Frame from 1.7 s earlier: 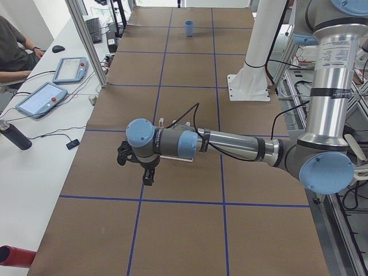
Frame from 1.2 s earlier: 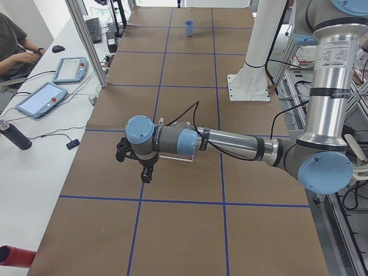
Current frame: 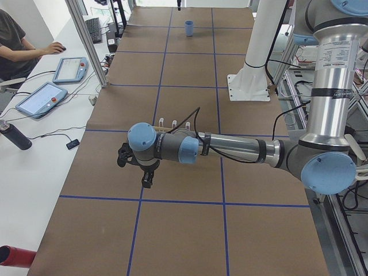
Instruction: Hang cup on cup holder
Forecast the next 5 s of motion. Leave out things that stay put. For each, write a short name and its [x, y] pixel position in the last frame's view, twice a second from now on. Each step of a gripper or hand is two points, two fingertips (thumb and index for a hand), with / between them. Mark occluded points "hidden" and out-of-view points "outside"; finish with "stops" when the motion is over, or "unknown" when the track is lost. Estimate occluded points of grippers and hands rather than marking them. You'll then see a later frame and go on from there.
light blue cup: [189, 28] [189, 28] [189, 28] [189, 28] [189, 28] [189, 28] [188, 26] [184, 23] [180, 20] [168, 21] [164, 25]
robot's left gripper: [150, 183]/[155, 163] [150, 183]/[155, 163] [150, 184]/[155, 164] [150, 184]/[155, 164] [151, 185]/[156, 165] [151, 185]/[156, 165] [151, 186]/[156, 166] [149, 182]/[155, 162] [143, 168]/[153, 150] [140, 163]/[149, 145] [136, 159]/[145, 141]
robot's right gripper: [178, 10]/[178, 5] [180, 15]/[180, 11] [185, 18]/[184, 13] [187, 22]/[185, 17] [188, 24]/[187, 20] [188, 25]/[188, 24] [187, 23]/[187, 23] [183, 20]/[183, 19] [181, 18]/[181, 18] [169, 19]/[169, 19] [161, 22]/[162, 22]

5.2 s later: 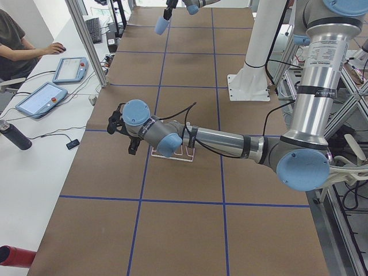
light blue cup: [162, 26] [166, 30] [172, 35] [178, 39] [182, 38] [185, 36] [186, 34] [186, 32] stops
human hand on the left: [59, 49]/[66, 49] [60, 47]/[67, 47] [74, 36]/[80, 36] [87, 25]/[92, 25] [75, 35]/[81, 35] [58, 48]/[65, 48] stops
robot's left gripper: [135, 151]/[141, 133] [137, 112]/[139, 95] [147, 90]/[146, 74] [157, 72]/[154, 55] [166, 61]/[161, 46] [174, 56]/[168, 41] [180, 50]/[173, 36] [183, 48]/[175, 35] [186, 47]/[179, 34] [188, 46]/[180, 33] [189, 44]/[181, 32]
robot's right gripper: [162, 25]/[162, 25] [167, 31]/[167, 32] [173, 37]/[174, 38] [179, 42]/[179, 42] [184, 40]/[185, 41] [187, 39]/[187, 39] [190, 36]/[190, 37] stops

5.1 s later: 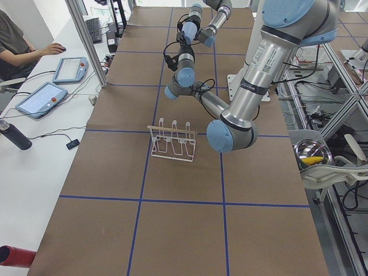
light blue cup: [189, 32] [189, 34] [182, 40] [159, 57] [138, 78] [132, 91] [136, 98] [147, 104] [158, 111] [163, 115] [163, 118]
robot's left gripper: [189, 44]/[182, 32] [189, 43]/[183, 33] [184, 49]/[179, 39] [161, 62]/[158, 50] [138, 85]/[137, 71] [130, 97]/[131, 83] [143, 102]/[145, 90] [157, 109]/[157, 98] [159, 113]/[160, 103] [159, 116]/[159, 106] [160, 118]/[161, 108]
robot's right gripper: [190, 38]/[191, 39] [188, 32]/[193, 41] [185, 22]/[189, 36] [182, 25]/[182, 36] [175, 28]/[174, 33] [168, 23]/[167, 22] [167, 17]/[166, 14] [171, 15]/[169, 12] [171, 17]/[169, 13] stops

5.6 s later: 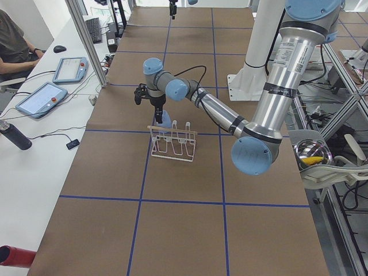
robot's left gripper: [160, 123]/[161, 113] [160, 123]/[161, 113] [158, 120]/[161, 107] [149, 141]/[157, 127] [142, 170]/[151, 154] [138, 184]/[147, 166] [138, 186]/[147, 167] [141, 177]/[148, 158] [138, 168]/[145, 149] [137, 165]/[143, 147] [137, 164]/[143, 146]
robot's right gripper: [172, 20]/[170, 16] [172, 19]/[169, 16] [169, 16]/[167, 12] [165, 6]/[164, 2] [166, 0]/outside [168, 0]/outside [169, 1]/outside [175, 4]/outside stops

